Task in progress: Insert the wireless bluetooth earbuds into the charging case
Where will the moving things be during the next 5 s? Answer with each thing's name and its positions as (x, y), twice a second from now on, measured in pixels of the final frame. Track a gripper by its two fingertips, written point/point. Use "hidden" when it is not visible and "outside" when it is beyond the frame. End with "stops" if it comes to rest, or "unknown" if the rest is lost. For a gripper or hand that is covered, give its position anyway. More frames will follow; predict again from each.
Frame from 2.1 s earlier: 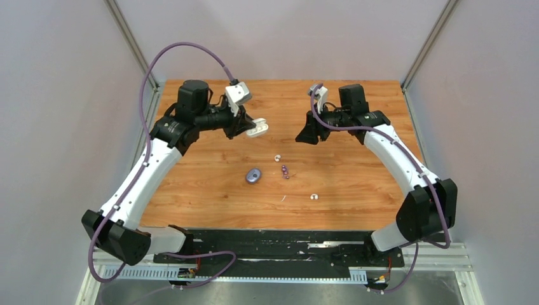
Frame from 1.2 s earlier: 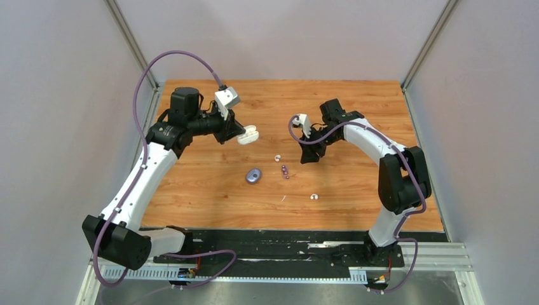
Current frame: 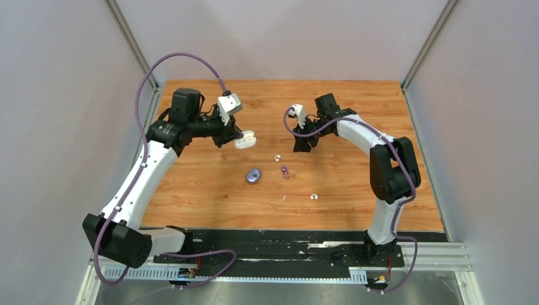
white charging case: (245, 140) (242, 138) (243, 135) (243, 135) (243, 135) (245, 135) (258, 135) (276, 136) stops
white earbud: (314, 196) (314, 196) (314, 196) (314, 197) (313, 197) (312, 195) hidden (282, 130) (279, 133) (276, 137) (274, 140)
robot's left gripper: (242, 133)/(243, 135) (238, 132)/(239, 133) (240, 129)/(241, 131) (240, 129)/(241, 130) (240, 129)/(241, 130) (240, 129)/(241, 130) (257, 130)/(257, 131) (274, 131)/(275, 132) stops
robot's right gripper: (294, 151)/(296, 144) (304, 170)/(307, 161) (316, 197)/(317, 186) (315, 201)/(315, 190) (316, 202)/(315, 194) (315, 198)/(315, 195) (307, 149)/(308, 145) (284, 129)/(285, 126) (282, 135)/(282, 133) (277, 136)/(276, 134) (276, 140)/(275, 138)

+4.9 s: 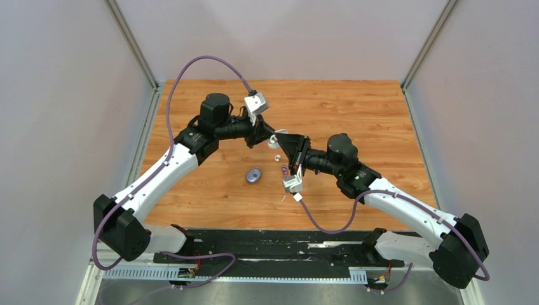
white charging case: (277, 139) (277, 140) (279, 139) (280, 139) (281, 140) (282, 140) (281, 139) (282, 139) (282, 139) (279, 136) (264, 136)
white earbud: (274, 140) (272, 141) (274, 142) (275, 142) (276, 143) (277, 143) (276, 142) (277, 143) (277, 144) (274, 141) (260, 140)
robot's left gripper: (276, 132)/(277, 134) (277, 133)/(278, 134) (278, 132)/(278, 134) (279, 133)/(280, 134) (281, 134)/(281, 135) (282, 134)/(282, 135) (281, 133)/(282, 134) (281, 132)/(282, 134) (280, 133)/(280, 134) (278, 128)/(278, 129) (262, 128)/(262, 129)
robot's right gripper: (276, 140)/(275, 138) (274, 139)/(273, 137) (277, 139)/(275, 137) (279, 140)/(277, 138) (281, 141)/(280, 140) (280, 142)/(278, 141) (280, 139)/(279, 138) (282, 141)/(280, 139) (284, 141)/(282, 139) (289, 132)/(286, 123) (295, 142)/(301, 128)

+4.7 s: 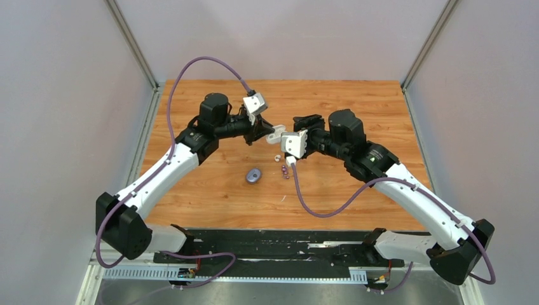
white charging case: (276, 135) (254, 136) (242, 139) (241, 141) (241, 140) (242, 139) (242, 139) (243, 136) (245, 133) stops
white earbud: (272, 139) (249, 141) (238, 143) (236, 145) (237, 144) (237, 143) (237, 143) (239, 141) (241, 137) stops
white earbud: (277, 158) (277, 158) (277, 158) (277, 158) (277, 159) hidden hidden hidden (305, 166) (306, 159) (307, 153)
robot's left gripper: (274, 128)/(274, 129) (249, 129)/(250, 130) (235, 133)/(236, 134) (236, 133)/(237, 135) (237, 133)/(237, 134) (237, 132)/(238, 134) (237, 132)/(238, 134) (238, 131)/(239, 132) (241, 126)/(242, 128) stops
robot's right gripper: (293, 133)/(293, 119) (291, 148)/(296, 137) (282, 156)/(283, 148) (281, 155)/(282, 147) (273, 158)/(274, 152) (276, 160)/(277, 151) (277, 162)/(277, 156) (284, 155)/(285, 154) (306, 164)/(306, 169) (318, 147)/(322, 161) (313, 141)/(319, 141)

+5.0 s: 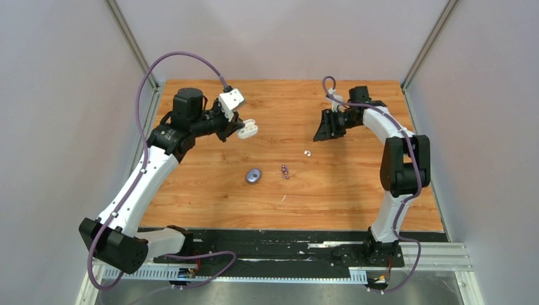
white charging case: (248, 129) (247, 131) (246, 133) (246, 134) (248, 135) (258, 139) (264, 142) (256, 144) (251, 145) stops
white earbud: (243, 133) (242, 135) (242, 137) (242, 138) (243, 139) (253, 143) (260, 147) (252, 148) (247, 149) stops
white earbud: (307, 153) hidden (306, 153) (306, 154) (306, 154) hidden (297, 159) stops
robot's left gripper: (243, 122)/(244, 124) (242, 125)/(242, 126) (241, 126)/(242, 128) (241, 127)/(242, 128) (242, 127)/(243, 129) (253, 133)/(254, 134) (263, 135)/(263, 136) (253, 137)/(254, 138) (247, 139)/(247, 140) stops
robot's right gripper: (314, 140)/(320, 139) (309, 153)/(315, 150) (306, 157)/(311, 154) (307, 157)/(310, 155) (312, 159)/(313, 157) (311, 138)/(312, 138) (310, 141)/(310, 140) (302, 160)/(306, 158) (298, 157)/(304, 158) (298, 159)/(302, 160) (298, 159)/(299, 159)

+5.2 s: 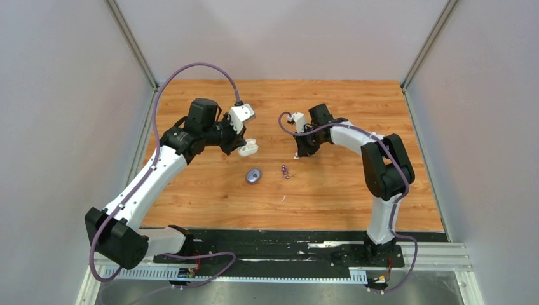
white earbud: (296, 156) (307, 156) (304, 154) (304, 157) hidden hidden hidden hidden hidden hidden (303, 144)
robot's right gripper: (299, 155)/(300, 155) (310, 154)/(310, 153) (314, 146)/(314, 145) (311, 143)/(311, 140) (307, 168)/(306, 164) (303, 163)/(303, 159) (303, 161)/(302, 157) (302, 154)/(302, 151) (308, 147)/(308, 144) (307, 147)/(308, 143) (306, 135)/(307, 130)

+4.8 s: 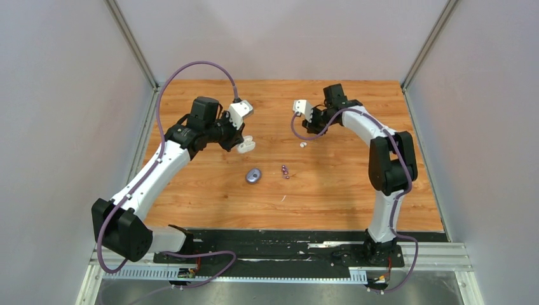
white charging case: (246, 144) (245, 145) (245, 146) (245, 147) (245, 147) (245, 147) (250, 145) (261, 139) (268, 135) stops
white earbud: (242, 148) (241, 149) (241, 150) (241, 151) (241, 151) (241, 151) (245, 150) (257, 143) (264, 139) stops
white earbud: (303, 144) (303, 145) (303, 145) (303, 145) (303, 146) (303, 146) (301, 136) (286, 132) (275, 132) (274, 135) (274, 137)
robot's left gripper: (242, 139)/(243, 140) (241, 140)/(242, 141) (241, 140)/(241, 141) (241, 141)/(241, 142) (241, 141)/(241, 142) (241, 141)/(241, 142) (243, 141)/(244, 142) (259, 132)/(260, 133) (267, 127)/(268, 128) stops
robot's right gripper: (308, 133)/(308, 128) (306, 148)/(307, 143) (306, 146)/(306, 141) (304, 146)/(305, 141) (306, 148)/(306, 143) (305, 147)/(306, 145) (307, 144)/(307, 143) (286, 127)/(286, 125) (273, 137)/(273, 135) (274, 134)/(275, 131) (277, 135)/(277, 132)

